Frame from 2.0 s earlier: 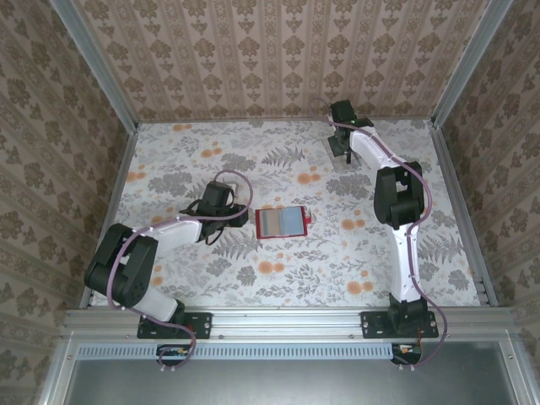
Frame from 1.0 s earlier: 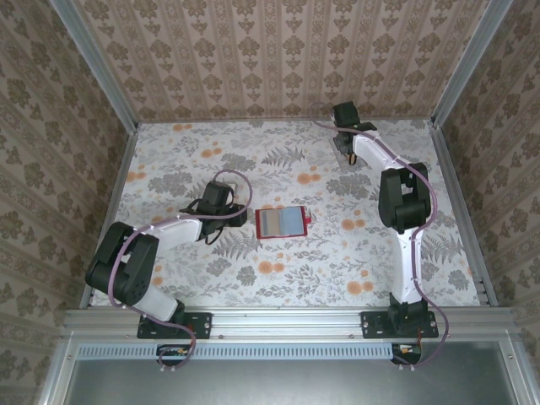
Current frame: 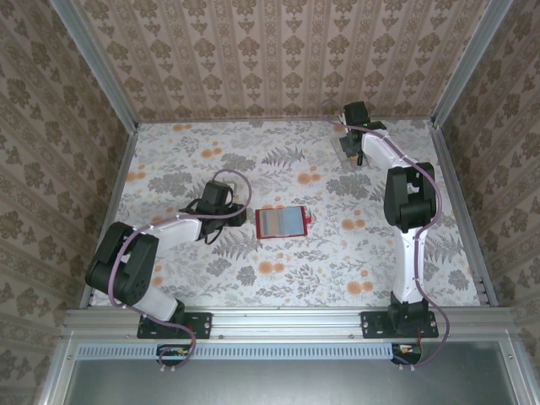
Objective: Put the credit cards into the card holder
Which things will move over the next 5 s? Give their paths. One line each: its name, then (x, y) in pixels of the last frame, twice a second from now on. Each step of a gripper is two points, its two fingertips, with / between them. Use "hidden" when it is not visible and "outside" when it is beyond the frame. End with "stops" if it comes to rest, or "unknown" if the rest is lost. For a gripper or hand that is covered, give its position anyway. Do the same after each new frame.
orange credit card: hidden hidden hidden hidden hidden hidden hidden (305, 201) (292, 222) (287, 220) (286, 218)
robot's left gripper: (233, 212)/(242, 212) (233, 212)/(242, 212) (233, 213)/(242, 213) (234, 213)/(242, 213) (234, 213)/(243, 213) (234, 213)/(244, 213) (239, 213)/(249, 213) (241, 215)/(251, 215) (243, 215)/(252, 216) (245, 216)/(253, 217) (249, 221)/(254, 221)
robot's right gripper: (353, 148)/(364, 145) (357, 149)/(361, 147) (360, 148)/(364, 146) (360, 147)/(361, 147) (358, 145)/(359, 145) (354, 146)/(355, 146) (341, 162)/(341, 162) (311, 200)/(312, 201) (299, 219)/(300, 219) (294, 217)/(295, 217) (293, 216)/(293, 217)

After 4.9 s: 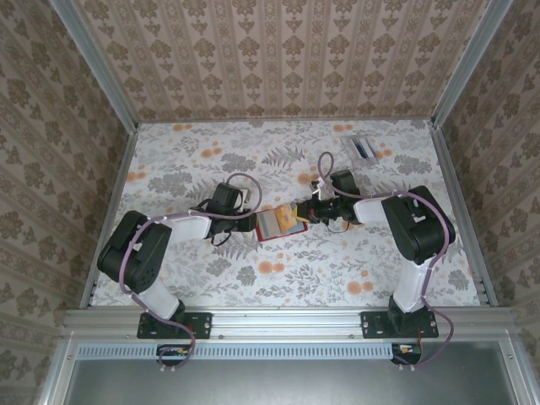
orange credit card: (286, 217) (284, 220) (282, 214) (281, 219) (276, 220) (273, 219) (266, 220) (259, 223) (259, 226) stops
robot's left gripper: (249, 221)/(254, 221) (250, 221)/(253, 221) (248, 220)/(250, 220) (247, 219)/(249, 219) (247, 219)/(249, 219) (246, 219)/(248, 219) stops
robot's right gripper: (293, 215)/(293, 215) (292, 219)/(292, 219) (290, 213)/(290, 213) (289, 218)/(289, 218) (284, 220)/(284, 221) (282, 220)/(283, 220) (275, 221)/(275, 221) (264, 225)/(265, 225) (265, 225)/(270, 227) (274, 225)/(279, 226) (283, 218)/(289, 219)

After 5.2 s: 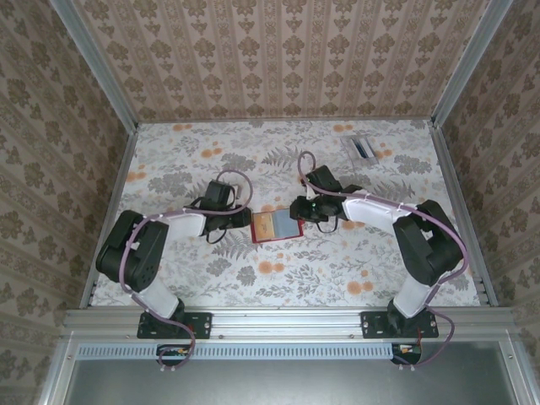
robot's left gripper: (242, 217)/(248, 217) (238, 218)/(249, 217) (240, 232)/(253, 231) (252, 229)/(263, 227) (259, 220)/(267, 219) (277, 216)/(286, 216) (279, 220)/(283, 220) (280, 223)/(283, 223) stops
robot's right gripper: (291, 215)/(298, 216) (299, 223)/(311, 223) (305, 218)/(314, 217) (302, 219)/(302, 219) (285, 223)/(285, 223) (287, 229)/(288, 229) (301, 226)/(302, 226) (295, 219)/(296, 219) (289, 226)/(289, 226) stops

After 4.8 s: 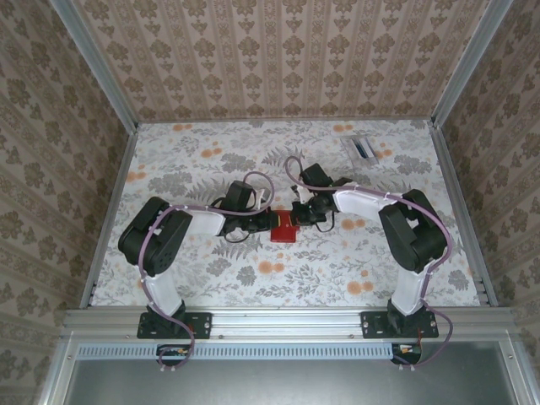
robot's left gripper: (279, 224)/(279, 224) (279, 223)/(279, 223) (279, 224)/(279, 223) (279, 224)/(279, 223) (279, 224)/(279, 223) (279, 224)/(279, 223) (272, 220)/(277, 218) (217, 183)/(245, 180) (164, 210)/(195, 208) (160, 197)/(190, 197) (163, 195)/(192, 195)
robot's right gripper: (293, 223)/(293, 223) (291, 224)/(291, 224) (288, 224)/(288, 224) (288, 224)/(288, 224) (287, 226)/(288, 226) (286, 227)/(286, 227) (287, 227)/(293, 225) (315, 189)/(345, 178) (370, 194)/(404, 196) (369, 188)/(398, 191) (363, 189)/(392, 190)

